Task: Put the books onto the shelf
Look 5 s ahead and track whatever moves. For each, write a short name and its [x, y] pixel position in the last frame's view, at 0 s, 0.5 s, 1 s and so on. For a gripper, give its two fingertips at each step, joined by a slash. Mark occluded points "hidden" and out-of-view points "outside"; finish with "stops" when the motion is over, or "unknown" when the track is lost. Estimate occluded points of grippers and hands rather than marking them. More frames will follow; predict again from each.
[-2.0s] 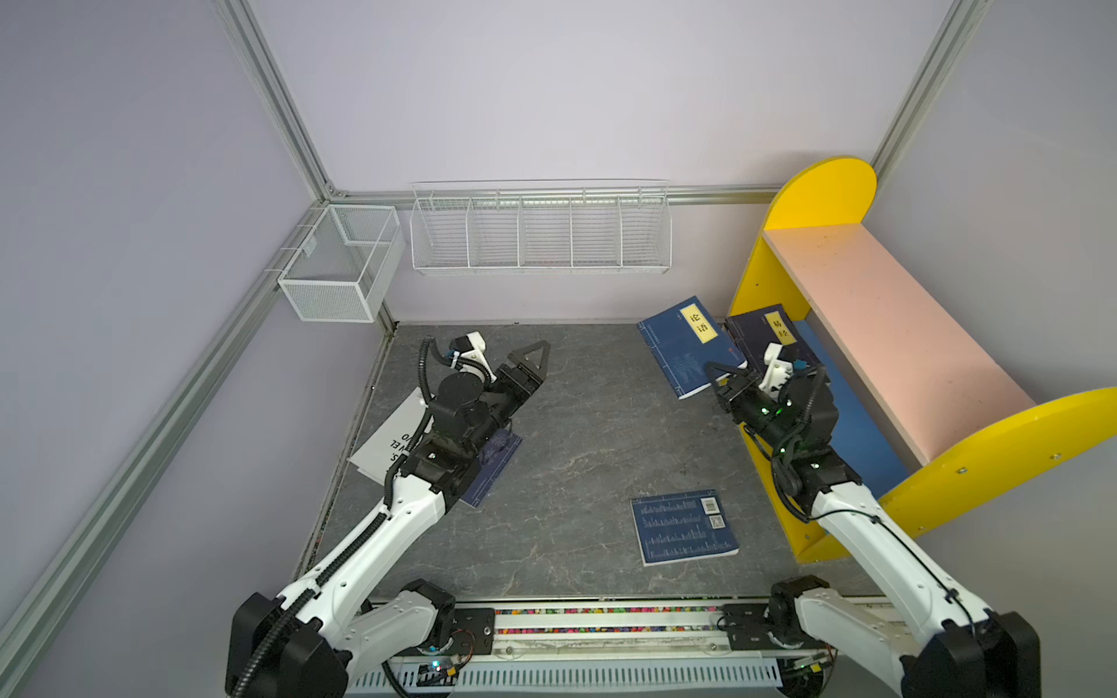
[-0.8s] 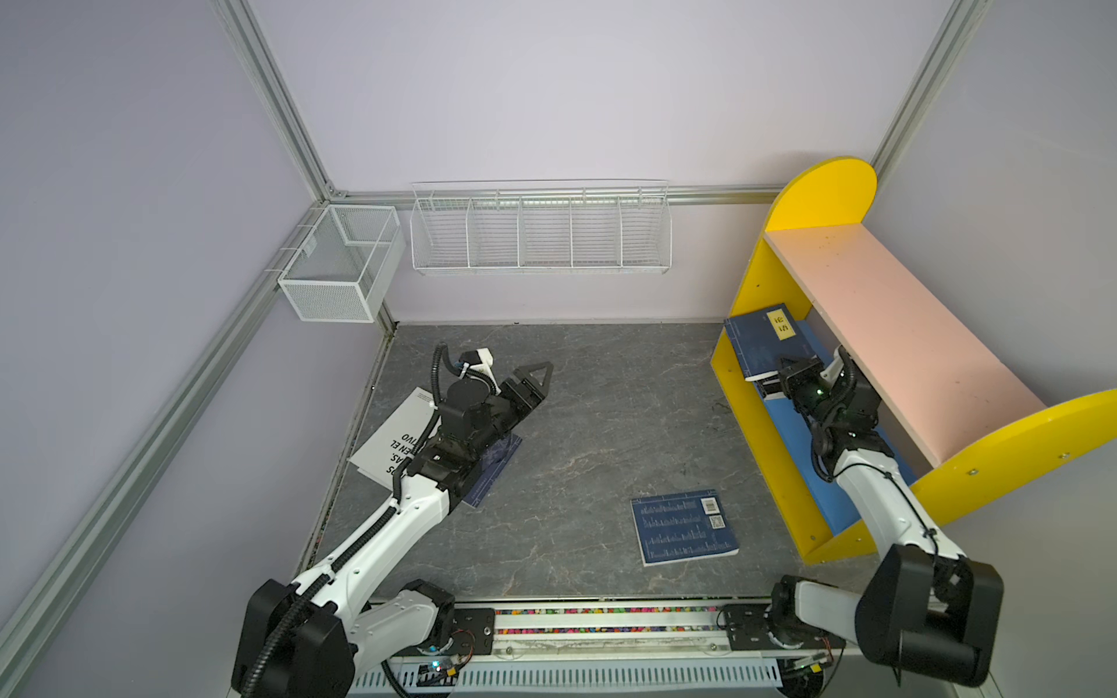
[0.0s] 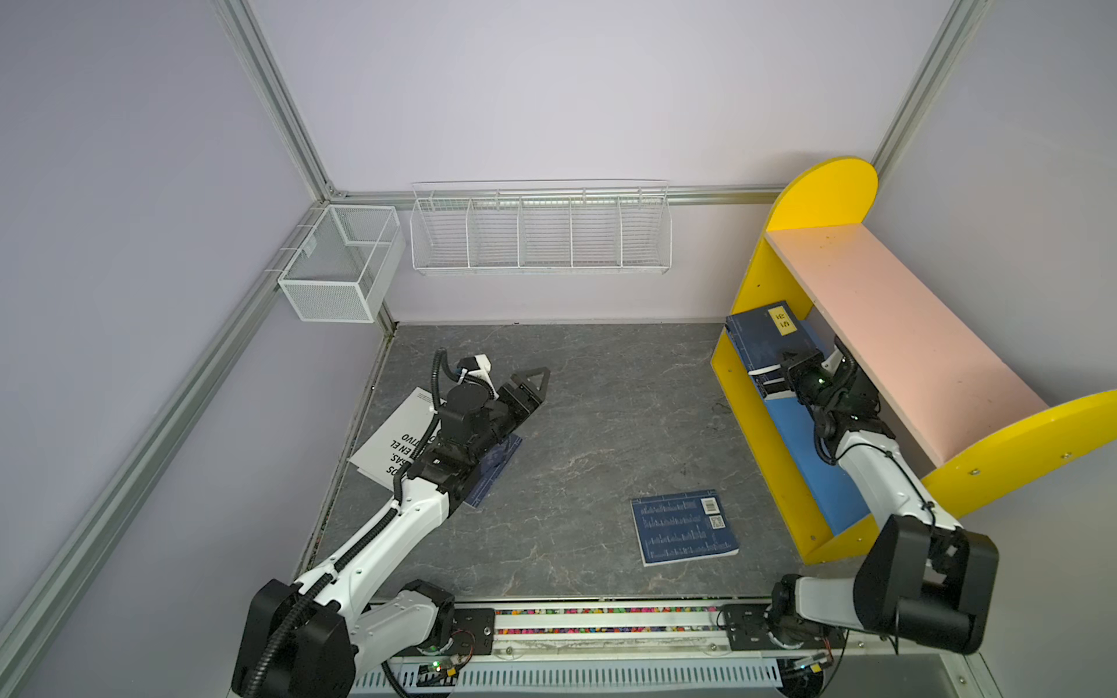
robot's left gripper: [529, 391]/[547, 371] [529, 393]/[546, 373] [531, 395]/[548, 375] [537, 398]/[552, 377] [541, 400]/[555, 379] [548, 405]/[562, 385] [549, 405]/[563, 385] [553, 408]/[566, 388] [556, 408]/[568, 388] [558, 408]/[573, 389] [556, 416]/[575, 399]
robot's right gripper: [781, 350]/[782, 353] [785, 347]/[786, 350] [792, 350]/[797, 363] [799, 360]/[800, 363] [800, 356]/[802, 359] [790, 357]/[792, 360] [792, 357]/[794, 360] [802, 346]/[810, 363] [813, 355]/[825, 378] [803, 373]/[818, 398] [761, 377]/[780, 398]

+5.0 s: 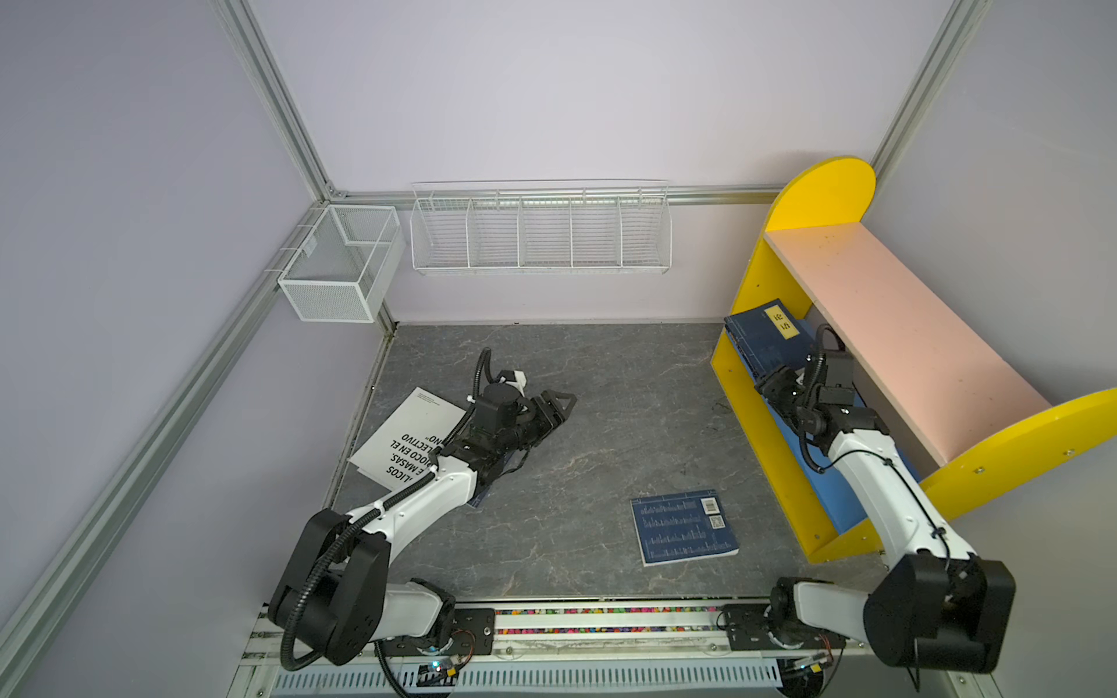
blue book with yellow label and QR codes: [684, 527] [684, 527] [684, 527] [684, 527] [684, 527] [684, 527] [684, 527] [684, 527] [687, 527] [664, 498] [637, 472]
robot's left gripper: [556, 416]/[575, 399] [557, 417]/[576, 399] [558, 419]/[577, 402] [561, 419]/[580, 401] [562, 417]/[581, 399] [562, 418]/[581, 400] [583, 439]/[607, 427] [616, 512]/[645, 511] [636, 528]/[666, 527] [622, 498]/[651, 494] [589, 443]/[616, 433]
robot's right gripper: [761, 377]/[780, 398] [741, 358]/[762, 373] [708, 350]/[730, 360] [708, 347]/[731, 353] [713, 347]/[737, 353] [712, 349]/[735, 354] [691, 383]/[714, 388] [690, 458]/[716, 461] [700, 507]/[735, 516] [682, 488]/[708, 499] [653, 445]/[676, 453]

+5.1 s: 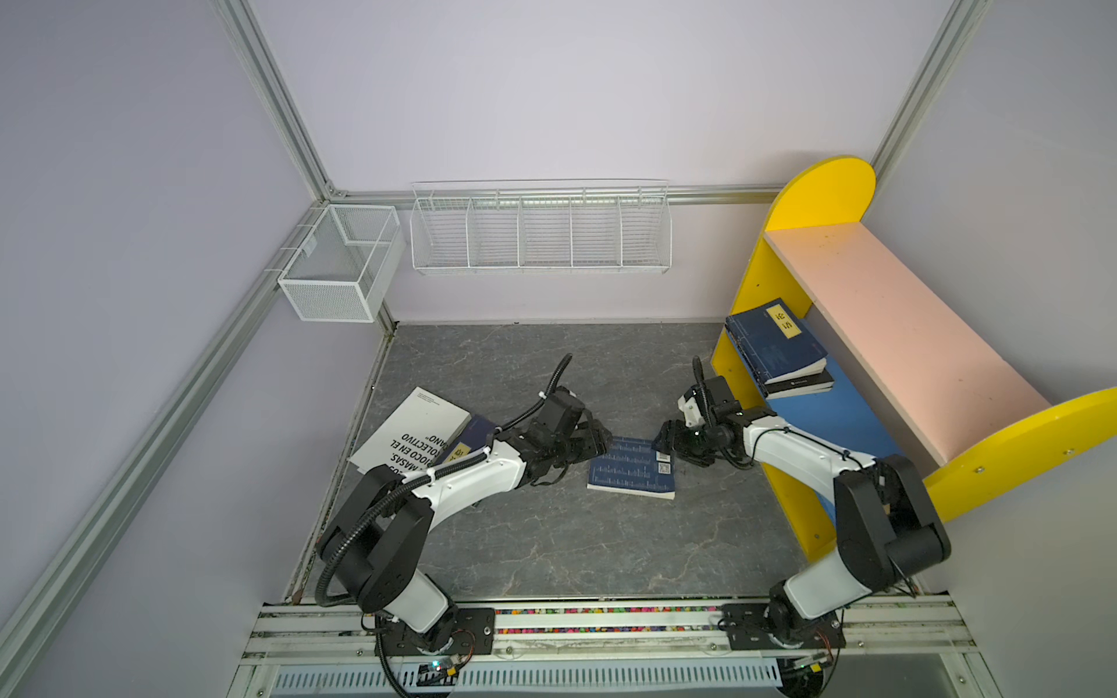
blue book with yellow label and QR codes: [632, 468] [630, 467] [629, 465] [634, 460] [626, 450] [618, 445] [604, 435] [602, 434] [610, 428] [613, 397] [616, 371]
robot's left gripper: [585, 447]/[611, 438] [580, 472]/[603, 465] [590, 474]/[598, 471] [594, 468]/[597, 467] [605, 431]/[607, 431] [587, 426]/[589, 427] [575, 422]/[577, 424] [570, 412]/[572, 414] [565, 390]/[568, 392] [525, 360]/[570, 357] [561, 384]/[591, 355]
robot's right gripper: [652, 447]/[676, 455] [652, 470]/[674, 476] [651, 470]/[670, 475] [649, 467]/[672, 472] [650, 425]/[690, 416] [635, 415]/[664, 392] [624, 437]/[635, 409] [631, 455]/[633, 440] [638, 450]/[638, 447] [652, 415]/[656, 412] [641, 399]/[645, 395]

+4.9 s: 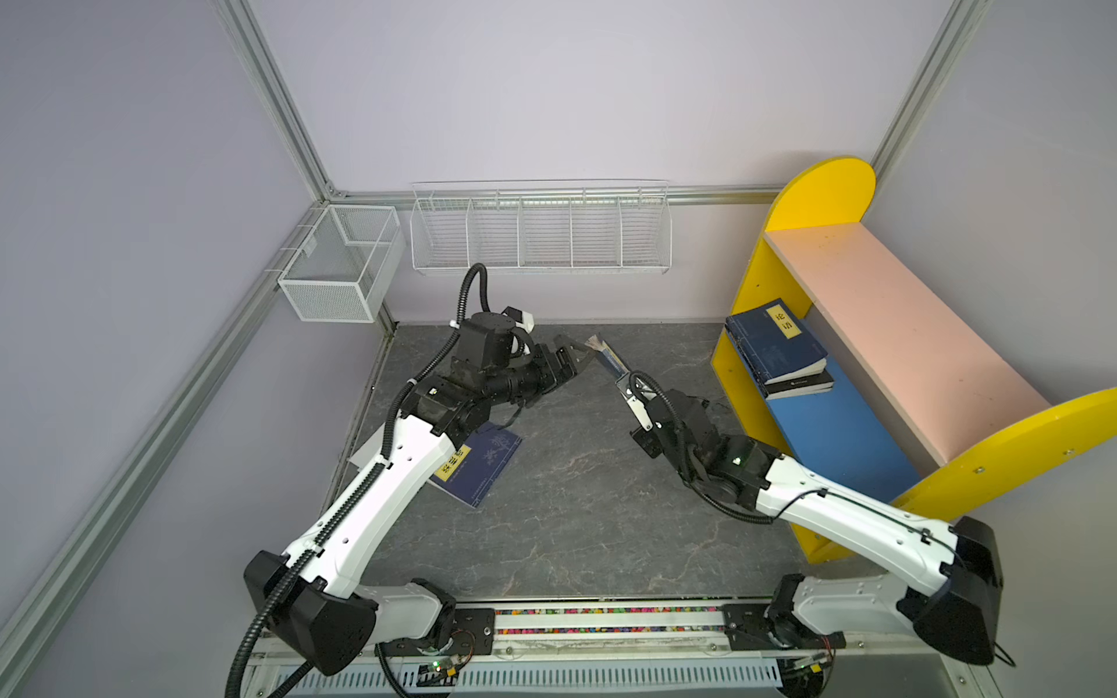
blue book with yellow label and QR codes: [616, 372] [615, 377] [606, 386] [593, 379] [587, 371] [599, 359] [611, 350] [640, 353] [709, 348] [754, 342] [770, 340]
robot's left gripper: [558, 378]/[592, 353] [567, 384]/[587, 351] [576, 387]/[591, 359] [577, 378]/[579, 375] [558, 366]/[561, 363] [569, 349]/[572, 348] [572, 342]/[574, 341] [563, 344]/[574, 335] [534, 365]/[557, 353] stops
robot's right gripper: [642, 402]/[646, 398] [635, 402]/[638, 398] [624, 409]/[627, 406] [617, 413]/[623, 406] [632, 403]/[671, 382] [620, 406]/[632, 412] [626, 386]/[624, 387] [642, 388]/[642, 389] [727, 374]/[728, 376] [767, 366]/[767, 369] [779, 361]/[779, 364]

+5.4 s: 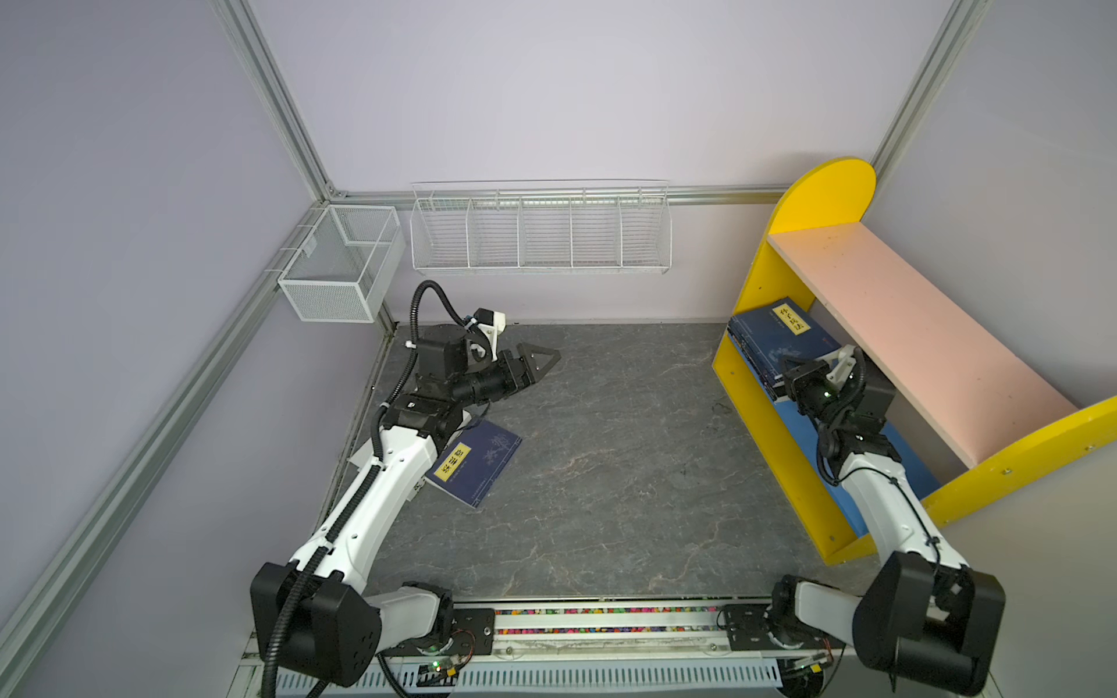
robot's left gripper: [537, 369]/[558, 355] [537, 369]/[558, 355] [537, 368]/[557, 354] [537, 372]/[558, 357] [538, 373]/[558, 357] [538, 370]/[557, 355] [534, 374]/[555, 359] [530, 384]/[552, 369] [531, 388]/[553, 372] stops
robot's right gripper: [782, 357]/[783, 360] [781, 350]/[782, 353] [779, 353]/[780, 355] [781, 353]/[785, 363] [785, 352]/[795, 372] [782, 356]/[795, 375] [783, 375]/[800, 397] [780, 375]/[798, 398] [781, 379]/[792, 394] stops

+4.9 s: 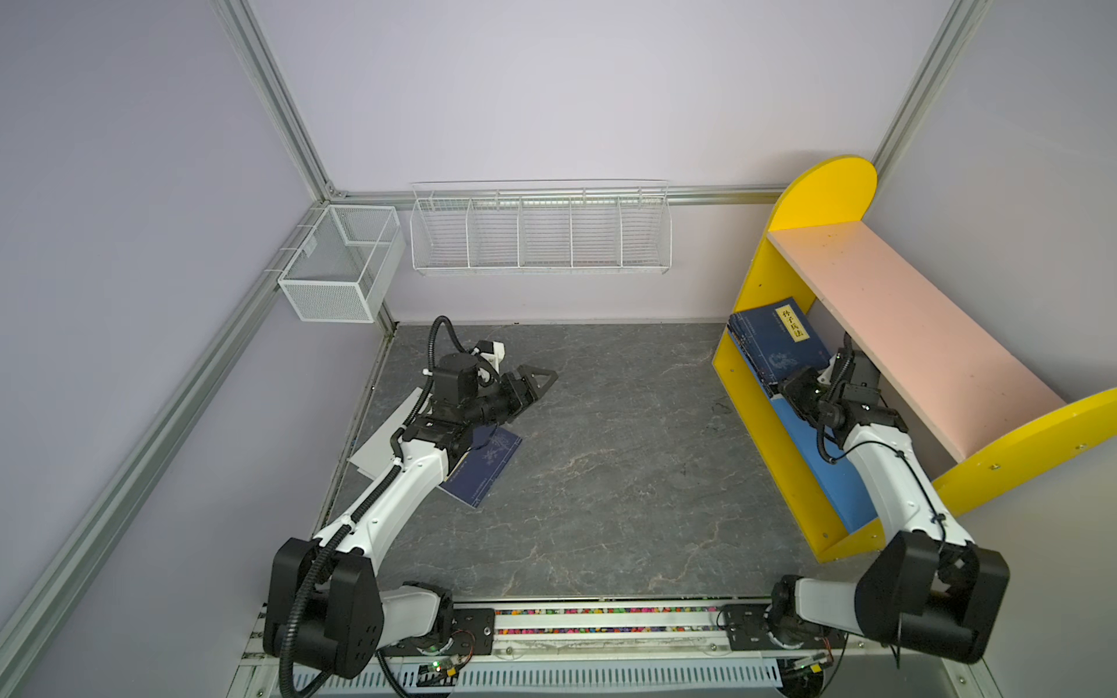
robot's left gripper: [536, 393]/[555, 376] [538, 397]/[557, 379] [540, 397]/[558, 379] [540, 397]/[558, 379] [540, 400]/[558, 382] [529, 401]/[550, 383] [473, 415]/[510, 393] [425, 461]/[461, 428] [423, 477]/[456, 441] [430, 502]/[459, 464] [433, 494]/[460, 456]
robot's right gripper: [782, 378]/[790, 389] [782, 376]/[789, 386] [781, 373]/[787, 381] [781, 367]/[786, 375] [776, 362]/[788, 378] [764, 379]/[786, 411] [737, 382]/[752, 417] [732, 346]/[746, 367] [621, 381]/[646, 383] [528, 416]/[557, 406] [490, 421]/[520, 407]

